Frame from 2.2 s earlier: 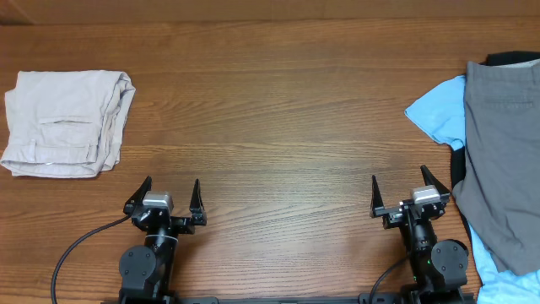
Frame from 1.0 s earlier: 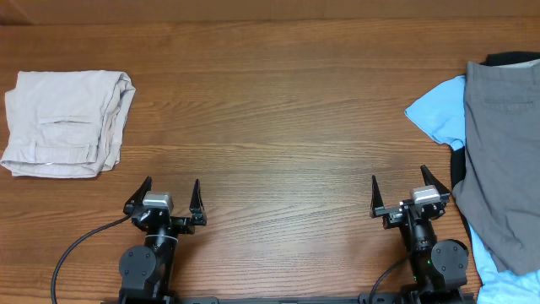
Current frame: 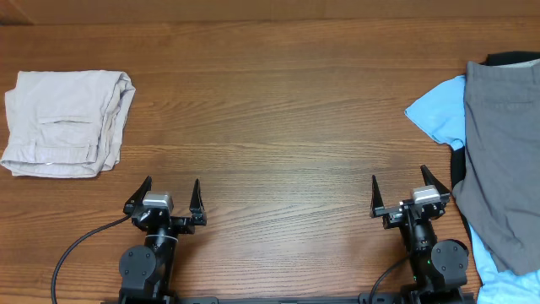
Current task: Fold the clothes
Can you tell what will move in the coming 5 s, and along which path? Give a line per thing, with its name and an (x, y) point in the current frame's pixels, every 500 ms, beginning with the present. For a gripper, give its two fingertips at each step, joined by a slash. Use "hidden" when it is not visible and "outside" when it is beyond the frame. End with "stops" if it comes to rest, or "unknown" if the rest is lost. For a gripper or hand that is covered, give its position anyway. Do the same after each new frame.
robot's right gripper: (374, 177)/(421, 167) (374, 177)/(421, 167) (374, 177)/(421, 167) (374, 177)/(421, 167) (374, 177)/(421, 167) (374, 177)/(421, 167) (374, 177)/(421, 167) (374, 177)/(421, 167) (374, 177)/(421, 167) (375, 178)/(418, 171) (432, 163)/(488, 164)

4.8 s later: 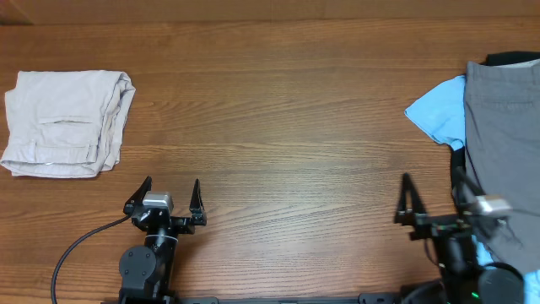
gray shorts: (510, 167) (510, 167) (510, 167) (510, 167) (510, 167) (510, 167) (510, 167) (510, 167) (510, 167) (505, 164) (484, 151)
robot's right gripper: (410, 174)/(460, 170) (444, 140)/(504, 145) (423, 115)/(480, 125) (462, 67)/(512, 82) (471, 50)/(509, 58) (459, 62)/(490, 66) (457, 74)/(487, 78) (461, 77)/(484, 80) (471, 78)/(492, 81) (479, 79)/(479, 79) (501, 52)/(502, 52)

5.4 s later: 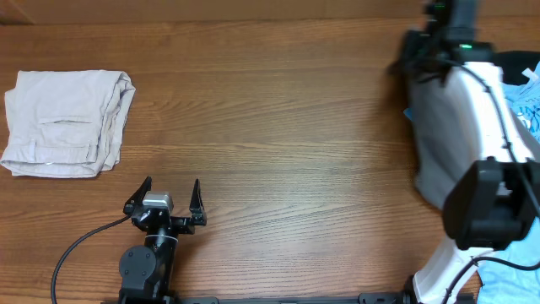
gray shorts: (467, 140) (354, 142) (318, 147) (309, 148) (309, 148) (309, 148) (309, 148) (304, 147) (292, 146) (286, 147) (286, 147)
robot's right gripper: (395, 49)/(395, 49) (245, 112)/(247, 112) (206, 141)/(212, 140) (234, 143)/(254, 142) (334, 142)/(335, 142) (336, 143)/(337, 143) (321, 139)/(321, 139) (304, 129)/(306, 130) (284, 129)/(288, 129) (279, 135)/(296, 136) (333, 149)/(333, 149)

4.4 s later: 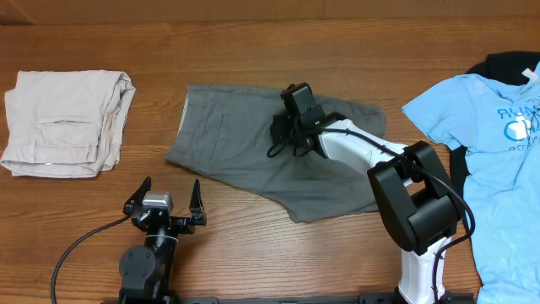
robot's right gripper: (274, 131)/(289, 131) (325, 141)/(332, 141) (340, 176)/(340, 176) (350, 184)/(350, 184) (355, 182)/(355, 182) (356, 173)/(356, 173) (360, 180)/(360, 181) (357, 201)/(357, 201) (356, 198)/(356, 198) (362, 177)/(362, 177) (361, 169)/(365, 171)

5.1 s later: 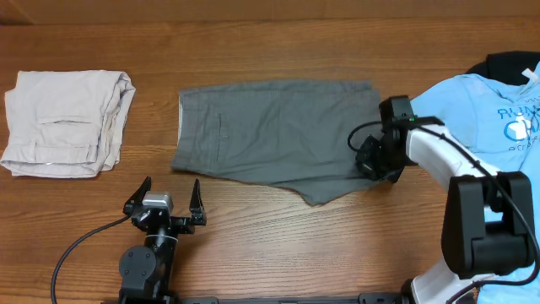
robot's left gripper: (152, 179)/(197, 180) (152, 179)/(197, 180) (152, 178)/(197, 180) (154, 169)/(201, 176) (144, 94)/(194, 104) (169, 80)/(208, 90) (187, 91)/(215, 97) (180, 92)/(208, 95) (186, 96)/(208, 96) (197, 102)/(198, 102) (197, 113)/(197, 113)
robot's right gripper: (361, 169)/(366, 172) (351, 147)/(365, 157) (350, 144)/(364, 153) (350, 144)/(365, 152) (350, 143)/(366, 152) (351, 142)/(371, 153) (352, 141)/(373, 152) (353, 141)/(375, 152) (353, 141)/(375, 152) (353, 140)/(375, 152) (355, 133)/(374, 141)

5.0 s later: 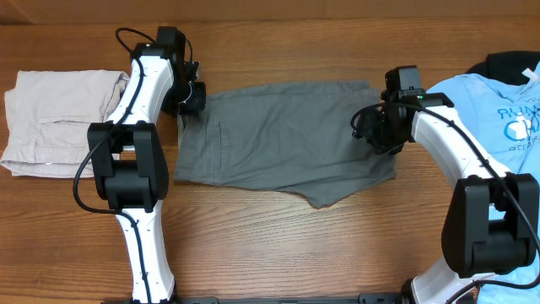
robot's right gripper: (355, 133)/(374, 141) (376, 89)/(383, 91) (375, 94)/(382, 95) (366, 92)/(378, 92) (364, 89)/(384, 89) (372, 92)/(374, 92) (365, 98)/(377, 97) (380, 100)/(391, 101) (371, 100)/(380, 100) (368, 96)/(385, 94) (356, 102)/(372, 91)

